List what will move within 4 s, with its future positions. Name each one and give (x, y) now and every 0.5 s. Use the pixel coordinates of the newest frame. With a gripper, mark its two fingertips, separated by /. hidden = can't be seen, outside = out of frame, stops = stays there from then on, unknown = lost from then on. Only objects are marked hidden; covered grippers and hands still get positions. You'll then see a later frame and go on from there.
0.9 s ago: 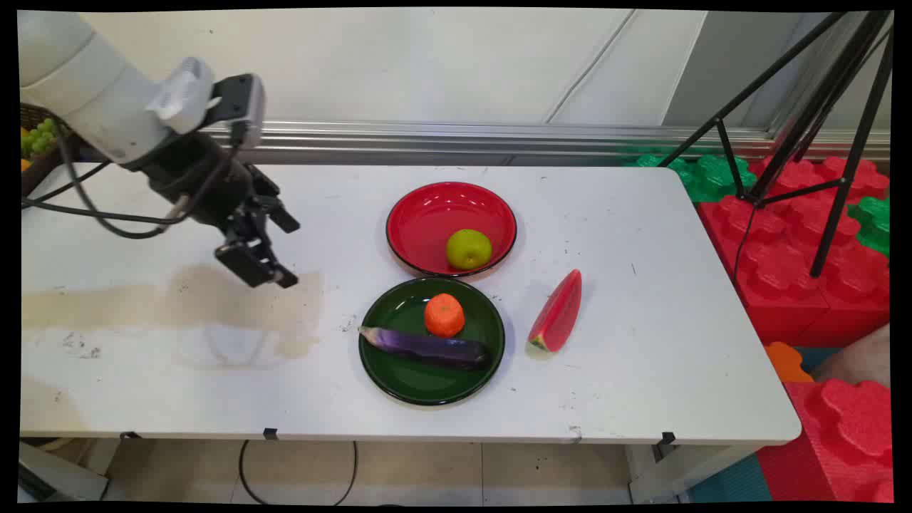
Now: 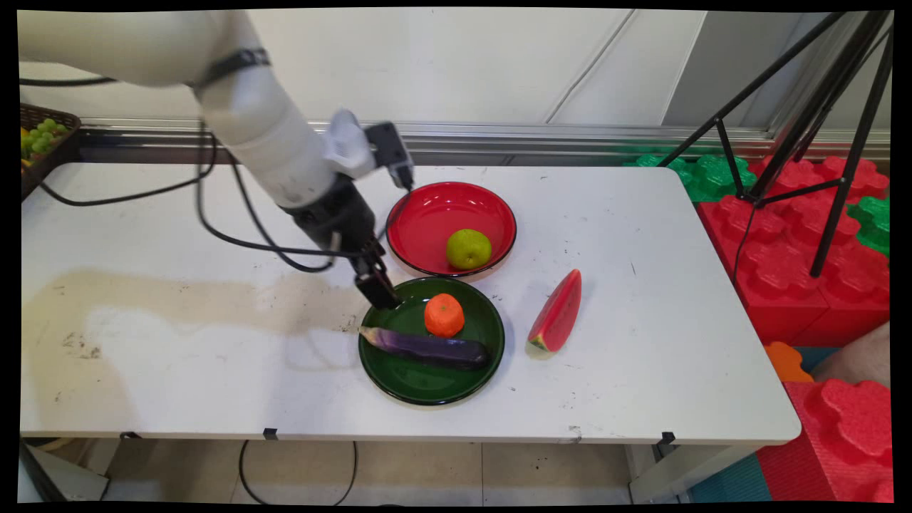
orange fruit: (445, 315) (445, 315) (445, 315) (444, 313) (442, 308) (441, 265) (442, 208) (446, 190) (449, 194)
robot gripper: (390, 305)/(382, 255) (415, 316)/(404, 267) (440, 326)/(427, 279) (455, 330)/(442, 287) (451, 320)/(442, 290) (450, 275)/(443, 250) (452, 218)/(445, 195) (458, 197)/(449, 177) (460, 198)/(452, 180)

